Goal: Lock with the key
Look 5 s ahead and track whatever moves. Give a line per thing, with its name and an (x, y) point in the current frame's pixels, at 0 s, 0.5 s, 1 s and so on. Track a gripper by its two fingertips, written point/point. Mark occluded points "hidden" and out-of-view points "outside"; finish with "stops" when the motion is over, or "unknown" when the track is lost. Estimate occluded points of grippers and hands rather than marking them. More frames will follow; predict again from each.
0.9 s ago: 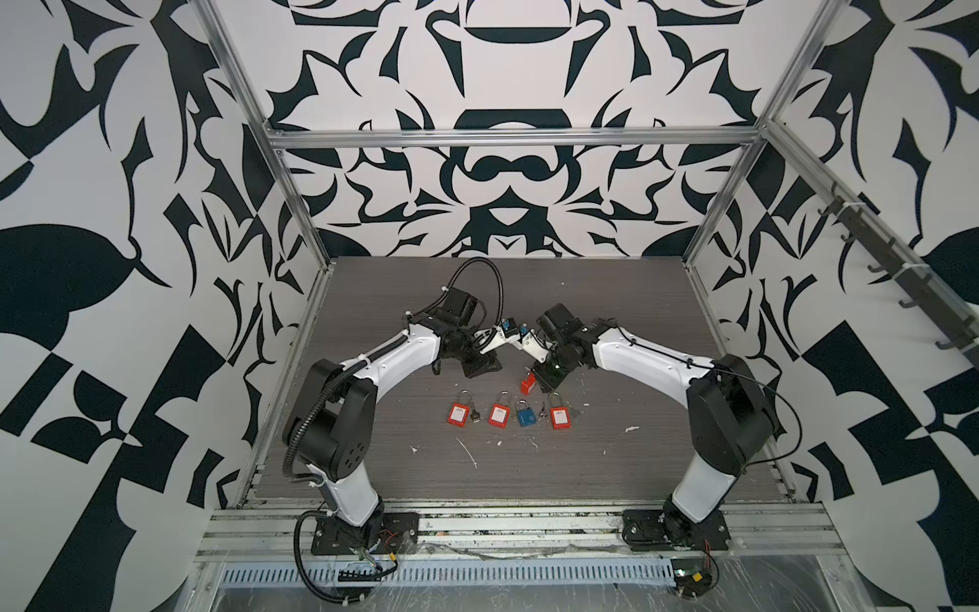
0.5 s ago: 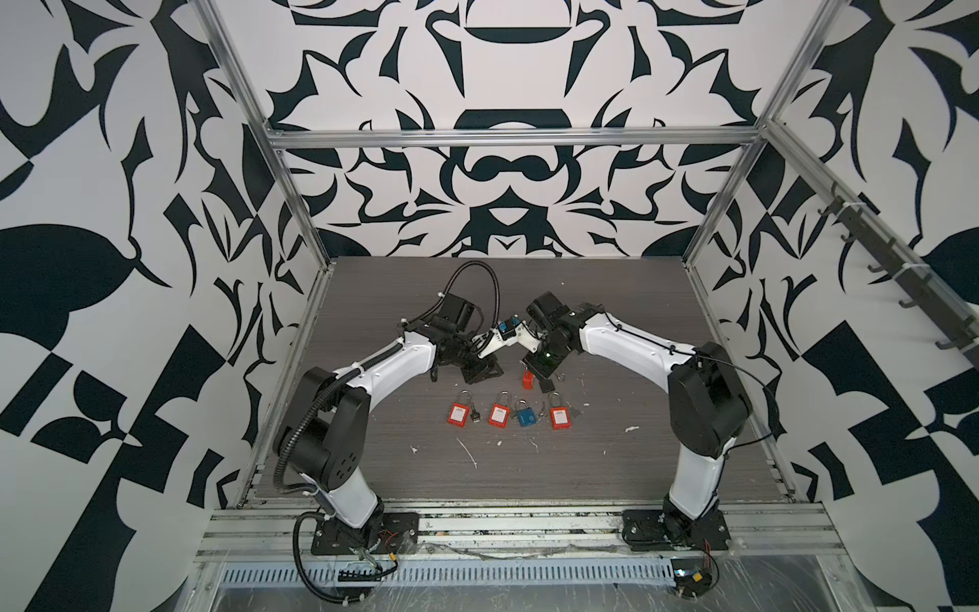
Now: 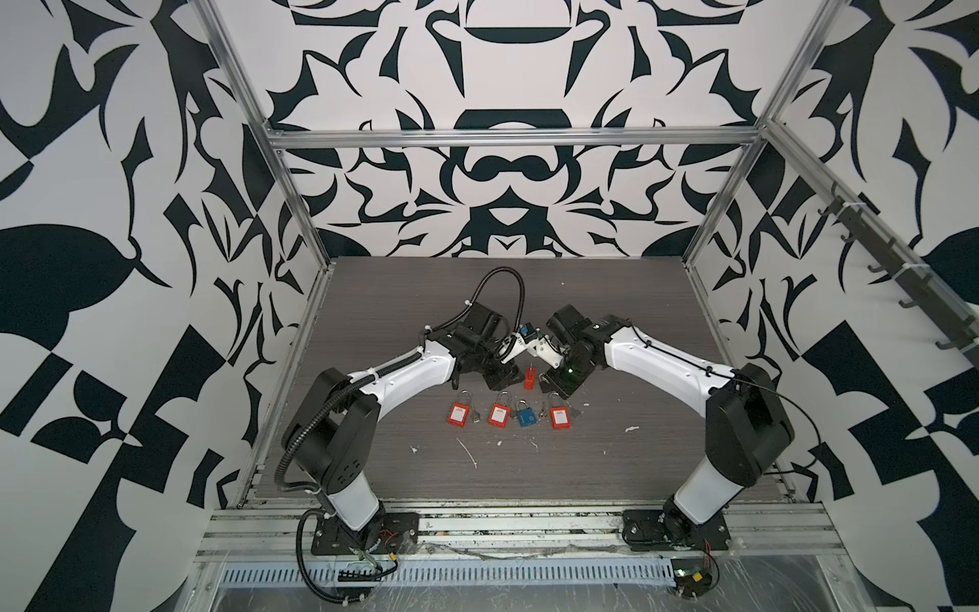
robot's left gripper: (514, 364)/(523, 380) (526, 359)/(538, 372) (527, 366)/(532, 372) (521, 363)/(522, 364) (515, 366)/(515, 367) (516, 373)/(516, 373) (510, 354)/(516, 364) (474, 320)/(489, 336) (454, 341)/(477, 359) (396, 350)/(434, 358) (379, 361)/(416, 365)
robot's right gripper: (554, 388)/(554, 388) (577, 403)/(577, 402) (583, 403)/(583, 403) (581, 403)/(581, 403) (564, 391)/(564, 391) (548, 383)/(548, 383) (541, 382)/(542, 382) (528, 377)/(529, 377) (522, 373)/(538, 371) (575, 329)/(612, 321) (616, 367)/(653, 366)

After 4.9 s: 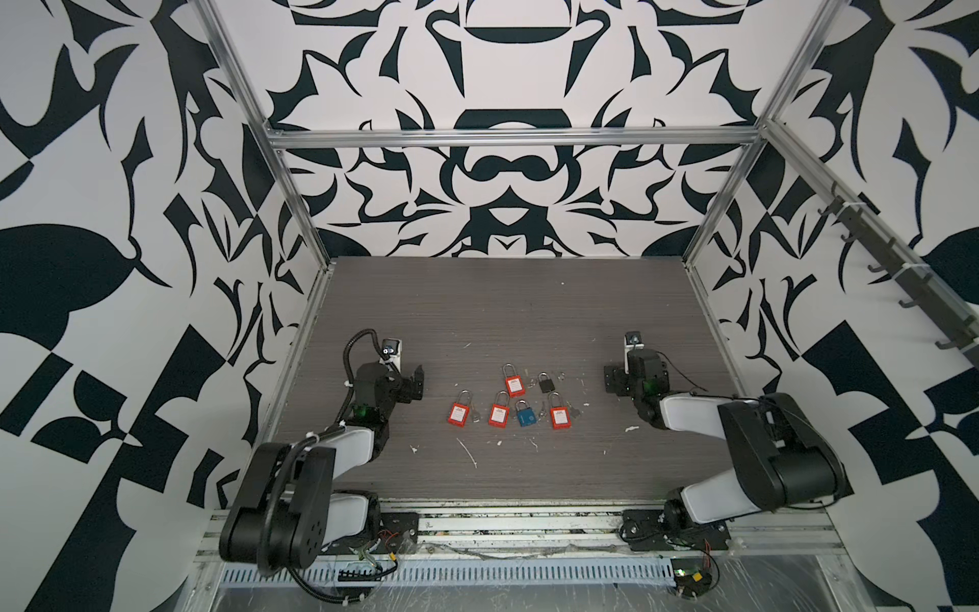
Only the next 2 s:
robot's left gripper: (380, 362)/(418, 366) (374, 348)/(411, 349) stops
robot's right gripper: (613, 369)/(651, 367) (620, 353)/(658, 354) stops

